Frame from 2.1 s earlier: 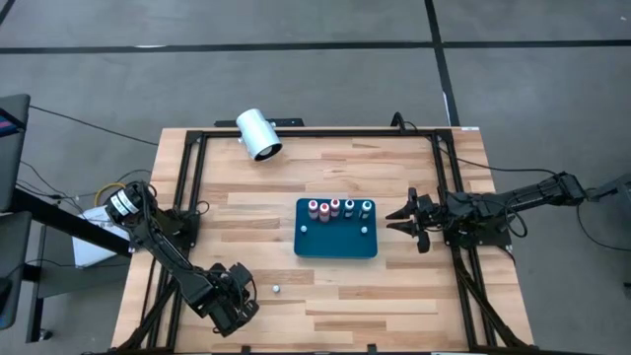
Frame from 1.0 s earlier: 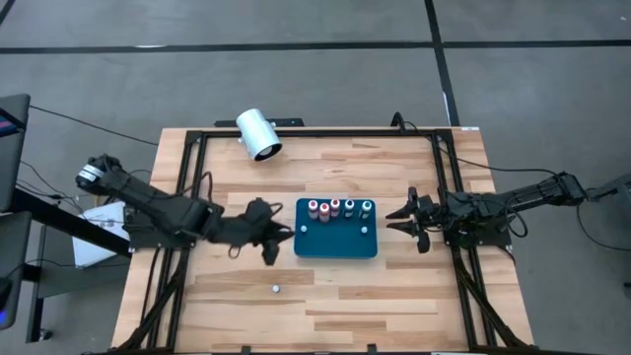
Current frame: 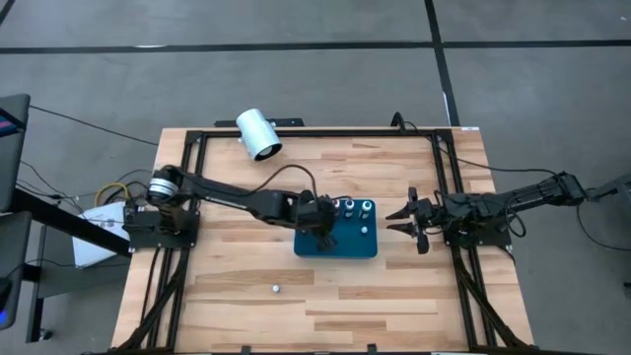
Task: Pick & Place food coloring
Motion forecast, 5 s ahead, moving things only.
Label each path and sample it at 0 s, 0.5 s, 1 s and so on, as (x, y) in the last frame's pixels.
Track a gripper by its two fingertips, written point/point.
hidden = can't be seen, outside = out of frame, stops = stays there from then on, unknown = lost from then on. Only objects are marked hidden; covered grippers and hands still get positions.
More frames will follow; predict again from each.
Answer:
robot's left gripper: (330, 223)/(332, 227) (325, 226)/(327, 229) (315, 229)/(318, 232) (315, 229)/(318, 232) (315, 224)/(318, 227) (316, 225)/(318, 228) (314, 224)/(316, 228) (313, 225)/(316, 230) (313, 225)/(316, 230) (317, 221)/(320, 227) (285, 223)/(288, 229)

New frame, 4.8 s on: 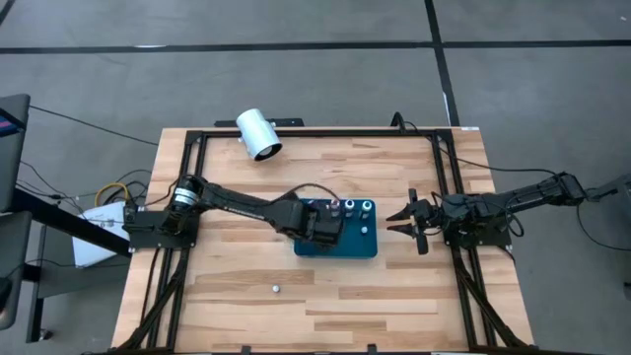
robot's left gripper: (304, 220)/(308, 226) (271, 240)/(275, 246) (261, 285)/(265, 291) (264, 296)/(270, 304) (264, 290)/(274, 302) (270, 286)/(280, 299) (274, 280)/(283, 292) (276, 282)/(280, 288) (277, 284)/(280, 288) (287, 264)/(289, 268) (321, 231)/(323, 235)

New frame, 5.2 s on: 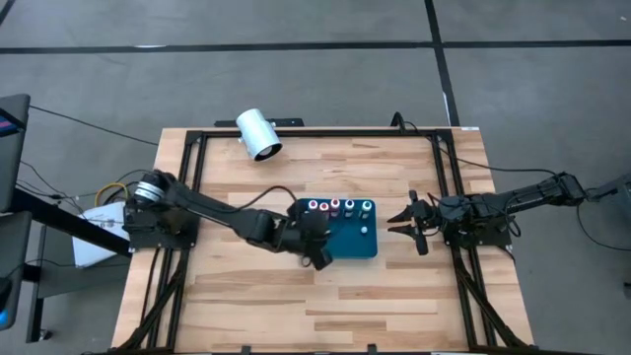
robot's left gripper: (328, 228)/(330, 233) (332, 226)/(334, 230) (331, 228)/(333, 232) (328, 224)/(331, 228) (327, 224)/(329, 228) (327, 225)/(329, 228) (327, 226)/(329, 230) (325, 226)/(329, 233) (321, 218)/(327, 228) (324, 206)/(330, 216) (292, 198)/(298, 209)

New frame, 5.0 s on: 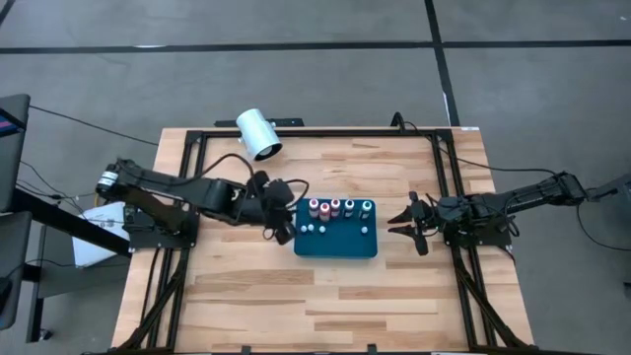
robot's left gripper: (292, 198)/(298, 209) (282, 201)/(287, 212) (257, 205)/(261, 214) (253, 209)/(255, 217) (260, 207)/(261, 216) (250, 198)/(252, 207) (244, 198)/(245, 207) stops
robot's right gripper: (388, 229)/(388, 223) (393, 241)/(391, 235) (402, 237)/(399, 231) stops

